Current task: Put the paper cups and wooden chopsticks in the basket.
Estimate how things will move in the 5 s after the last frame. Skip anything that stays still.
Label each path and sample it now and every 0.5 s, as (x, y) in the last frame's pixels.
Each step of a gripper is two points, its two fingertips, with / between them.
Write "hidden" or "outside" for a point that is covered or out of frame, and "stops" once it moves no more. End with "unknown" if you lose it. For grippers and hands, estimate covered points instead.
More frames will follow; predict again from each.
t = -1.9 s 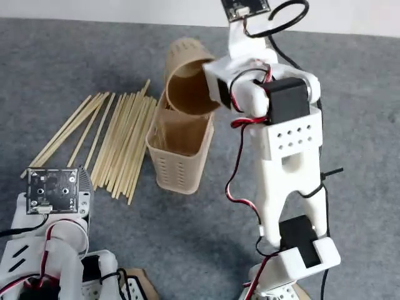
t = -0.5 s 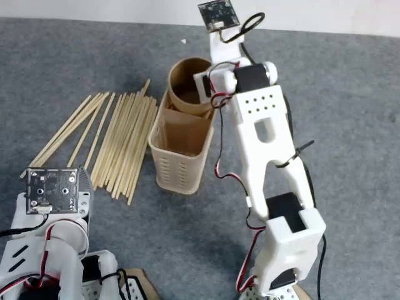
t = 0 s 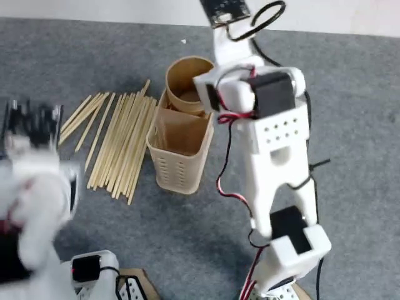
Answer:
wooden chopstick: (71, 133) (71, 133) (71, 133) (70, 132) (69, 131) (72, 128) (83, 94) (89, 36) (121, 46) (147, 54) (184, 72)
wooden chopstick: (67, 134) (67, 134) (67, 134) (67, 133) (66, 132) (70, 128) (81, 95) (86, 38) (117, 49) (143, 58) (181, 73)
wooden chopstick: (63, 133) (63, 133) (63, 133) (63, 133) (64, 133) (68, 130) (77, 104) (85, 102) (143, 225) (144, 234) (144, 236)
left gripper: (55, 161)/(64, 161) (62, 130)/(81, 137) (26, 128)/(45, 140) (35, 132)/(53, 144) (44, 136)/(61, 149) (58, 133)/(69, 140) (70, 103)/(80, 108) (76, 60)/(86, 62) (113, 55)/(126, 57) (139, 62)/(152, 66) (174, 75)/(187, 79)
right gripper: (201, 85)/(219, 80) (265, 137)/(281, 134) (265, 186)/(274, 182) (264, 189)/(273, 185) (264, 191)/(273, 187) stops

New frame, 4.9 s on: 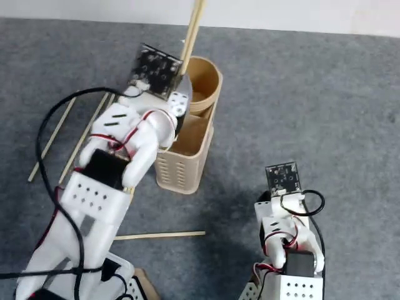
wooden chopstick: (185, 67) (182, 91) (173, 125) stops
wooden chopstick: (182, 70) (177, 83) (184, 88) (175, 87) (146, 101) (88, 137) (92, 150) (95, 157) (93, 152) (87, 139) (81, 126)
wooden chopstick: (84, 138) (84, 138) (84, 138) (84, 138) (84, 138) (84, 138) (84, 138) (84, 138) (83, 135) (81, 128) (79, 121)
wooden chopstick: (96, 139) (96, 139) (96, 139) (96, 139) (96, 139) (96, 139) (96, 139) (96, 139) (93, 138) (86, 135) (79, 131)
wooden chopstick: (104, 141) (104, 141) (104, 141) (104, 141) (104, 141) (104, 141) (104, 141) (104, 141) (100, 138) (91, 131) (81, 124)
left gripper: (176, 73)/(187, 76) (164, 84)/(189, 90) (124, 74)/(146, 74) (136, 52)/(160, 54) (146, 45)/(170, 48) (152, 60)/(173, 65) (84, 103)/(106, 112) (49, 132)/(75, 144) (61, 135)/(86, 146) (65, 130)/(83, 139) (68, 124)/(81, 131)

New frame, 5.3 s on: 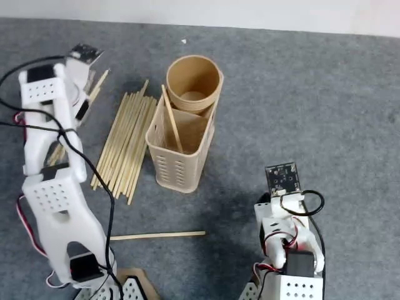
wooden chopstick: (77, 119) (79, 111) (79, 107) (65, 89) (76, 117) (95, 157) stops
wooden chopstick: (78, 117) (82, 103) (83, 96) (67, 54) (95, 33) (135, 19) (112, 70) (148, 67) (178, 58) (188, 79) (162, 128)
wooden chopstick: (75, 129) (77, 119) (77, 114) (64, 80) (94, 54) (136, 31) (114, 88) (149, 81) (177, 70) (189, 88) (199, 128)
wooden chopstick: (75, 120) (78, 113) (78, 110) (64, 92) (103, 117) (156, 154) stops
left gripper: (70, 121)/(79, 126) (75, 106)/(84, 111) (76, 100)/(84, 105) (59, 66)/(70, 68) (90, 35)/(103, 36) (134, 7)/(149, 7) (106, 76)/(121, 76) (145, 62)/(160, 66) (176, 51)/(189, 54) (177, 72)/(200, 77) (121, 63)/(151, 64)
right gripper: (264, 194)/(273, 190) (263, 209)/(271, 205) (262, 212)/(271, 209) stops

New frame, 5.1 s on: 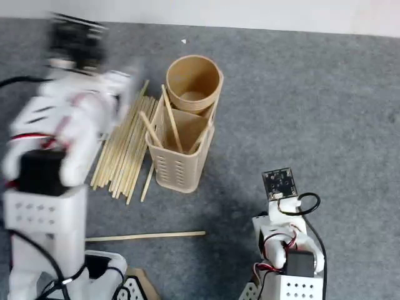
wooden chopstick: (156, 139) (168, 121) stops
wooden chopstick: (201, 137) (199, 129) stops
bundle of wooden chopsticks: (118, 140) (118, 140) (118, 140) (118, 140) (118, 140) (115, 139) (111, 137) (111, 136) (111, 134) stops
left gripper: (107, 59)/(139, 60) (45, 100)/(71, 101) (72, 134)/(97, 144) (79, 142)/(103, 153) (85, 151)/(108, 163) (89, 148)/(107, 157) (93, 140)/(105, 147) (105, 131)/(126, 139) (110, 133)/(124, 140) (110, 129)/(121, 135) (108, 128)/(125, 136)

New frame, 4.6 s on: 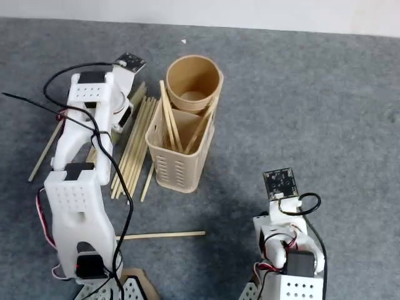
wooden chopstick: (97, 149) (96, 152) (93, 152) (93, 152) (92, 152) (90, 152) (87, 153) stops
small bunch of wooden chopsticks: (127, 142) (127, 142) (127, 142) (127, 142) (127, 142) (127, 142) (127, 142) (127, 142) (127, 142) (127, 142) (131, 114)
left gripper: (109, 127)/(121, 134) (107, 128)/(126, 137) (111, 130)/(125, 137) (109, 126)/(127, 135) (111, 128)/(126, 135) (113, 130)/(125, 136) (116, 127)/(126, 133) (110, 101)/(120, 107) (111, 115)/(128, 123) (116, 130)/(135, 140) (124, 106)/(141, 113)

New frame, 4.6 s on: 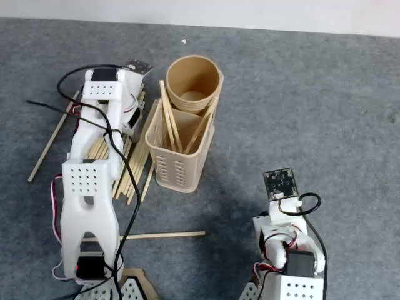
small bunch of wooden chopsticks: (127, 142) (132, 107) (138, 72) (150, 43) (186, 39) (193, 44) (195, 104) (197, 125) (198, 132) stops
left gripper: (118, 133)/(136, 142) (125, 99)/(142, 106) (133, 65)/(147, 69) (146, 34)/(159, 37) (182, 18)/(199, 21) (189, 28)/(206, 30) (184, 26)/(211, 32) (123, 47)/(152, 49) (72, 87)/(98, 88) (41, 120)/(65, 126) (22, 131)/(44, 140)

